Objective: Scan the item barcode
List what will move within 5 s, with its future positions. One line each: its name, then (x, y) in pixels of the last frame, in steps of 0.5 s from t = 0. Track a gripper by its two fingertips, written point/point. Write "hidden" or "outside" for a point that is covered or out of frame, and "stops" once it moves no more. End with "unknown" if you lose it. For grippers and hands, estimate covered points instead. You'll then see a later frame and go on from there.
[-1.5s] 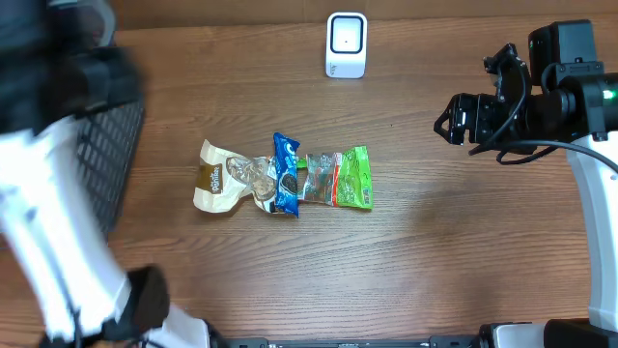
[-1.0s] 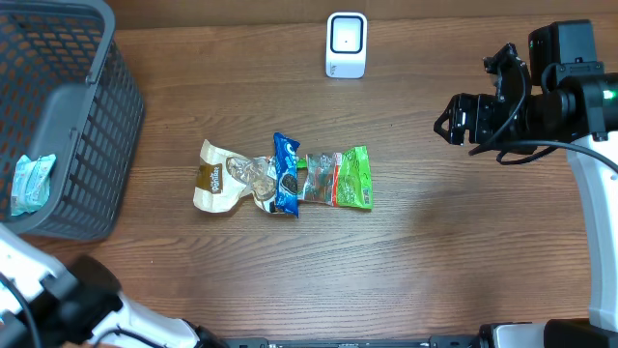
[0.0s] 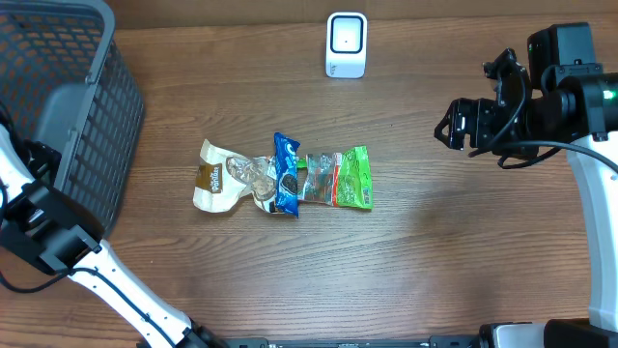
teal wipes packet: hidden hidden hidden hidden (302, 46) (303, 70) (305, 109) (306, 148) stops
beige and brown cookie bag: (235, 179) (235, 179) (235, 179) (235, 179) (235, 179) (232, 179) (226, 178) (221, 178) stops
robot's left gripper: (19, 206)/(52, 176) (36, 190)/(38, 189) (45, 172)/(45, 172) (0, 76)/(0, 75) (210, 52)/(211, 52) (316, 60)/(316, 60) (271, 61)/(271, 61) (215, 57)/(230, 54) (188, 58)/(227, 50) (180, 60)/(234, 48) (180, 60)/(233, 48)
robot's right gripper: (437, 136)/(483, 143) (438, 137)/(486, 143) (438, 133)/(486, 140) (438, 132)/(485, 139) (438, 132)/(485, 138) (438, 131)/(485, 137) (434, 120)/(478, 126) (346, 98)/(378, 107) (287, 138)/(318, 151) (282, 151)/(312, 162) (303, 159)/(340, 165)

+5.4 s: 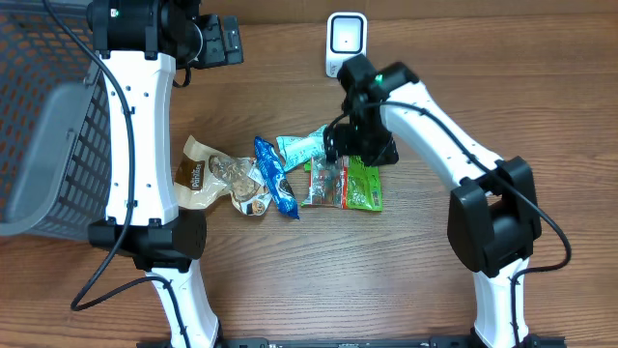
green and clear snack bag: (343, 180) (336, 186) (332, 191) (329, 194) (319, 197) (328, 213) (336, 181) (335, 158) (351, 157) (394, 116) (369, 29)
robot's right gripper: (329, 165)/(370, 166) (331, 182)/(361, 180) (336, 186)/(356, 186) (314, 177)/(354, 186) (331, 191)/(331, 191) (333, 203)/(333, 203) (342, 163)/(342, 163) (349, 140)/(349, 140) (360, 141)/(360, 141) (393, 98)/(393, 98) (370, 18)/(371, 18)

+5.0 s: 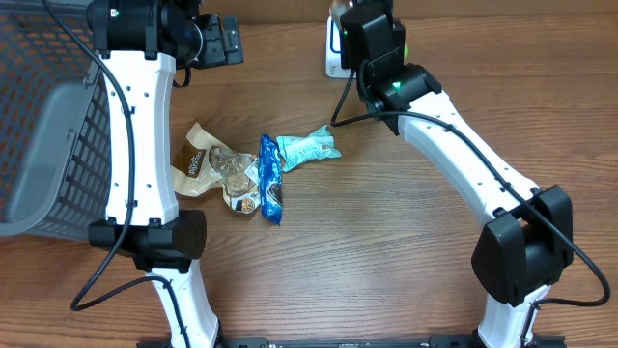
green and clear snack bag: (369, 29) (369, 19) (369, 10) (368, 8) (370, 18) (424, 35) (508, 78) (527, 162) (520, 166) (514, 171) (510, 173)
robot's right gripper: (370, 18)/(371, 18) (359, 18)/(359, 17) (357, 4)/(357, 4) (353, 4)/(353, 4) (358, 12)/(358, 12) (390, 26)/(390, 26) (561, 100)/(561, 100) (539, 151)/(548, 167) (506, 103)/(525, 128) (406, 99)/(433, 111) (357, 121)/(386, 136)

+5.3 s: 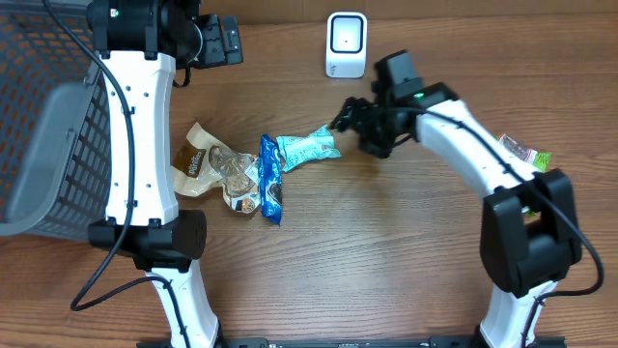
teal wipes packet: (308, 148) (308, 148) (308, 148) (308, 148) (308, 148) (328, 150) (348, 152) (348, 151) (348, 148) stops
robot's right gripper: (330, 128)/(358, 145) (320, 134)/(348, 151) (294, 151)/(319, 168) (282, 147)/(305, 164) (304, 151)/(327, 164) (342, 150)/(366, 160) (343, 137)/(374, 149) (333, 150)/(358, 167) (336, 158)/(361, 160) (342, 150)/(358, 146) (354, 152)/(355, 152)

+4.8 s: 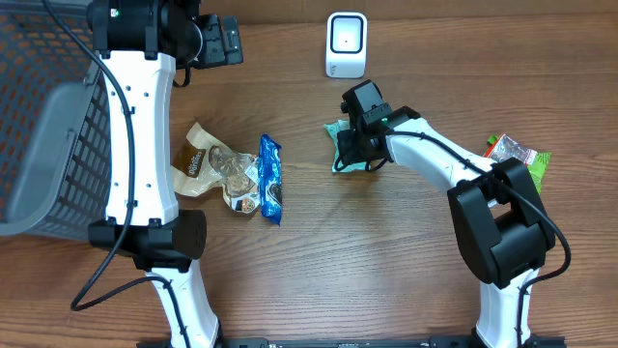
teal wipes packet: (348, 146) (356, 143) (319, 82) (311, 79) (302, 103) (293, 127) (296, 119) (337, 82) (355, 114) (367, 132) (370, 135)
robot's right gripper: (345, 152)/(358, 150) (360, 145)/(362, 144) (342, 101)/(344, 100) (340, 102)/(342, 100) (328, 129)/(328, 126) (321, 140)/(322, 137) (329, 129)/(329, 127) (365, 105)/(366, 104) (362, 139)/(370, 129) (325, 177)/(361, 152) (405, 107)/(432, 125)

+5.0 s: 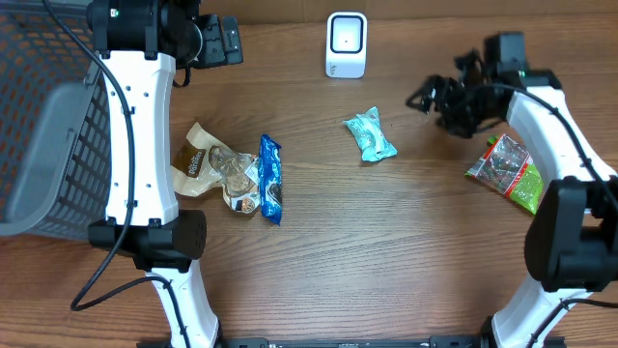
teal wipes packet: (370, 135) (370, 135) (376, 128) (383, 121) (389, 114) (387, 51) (371, 95) (357, 129) (354, 141) stops
robot's right gripper: (405, 107)/(432, 125) (380, 131)/(399, 151) (355, 131)/(373, 148) (365, 137)/(366, 138) (396, 128)/(398, 128) (396, 63)/(398, 62) (389, 124)/(391, 124) (354, 129)/(360, 136) (349, 130)/(365, 153) (324, 130)/(358, 147) (330, 128)/(352, 150)

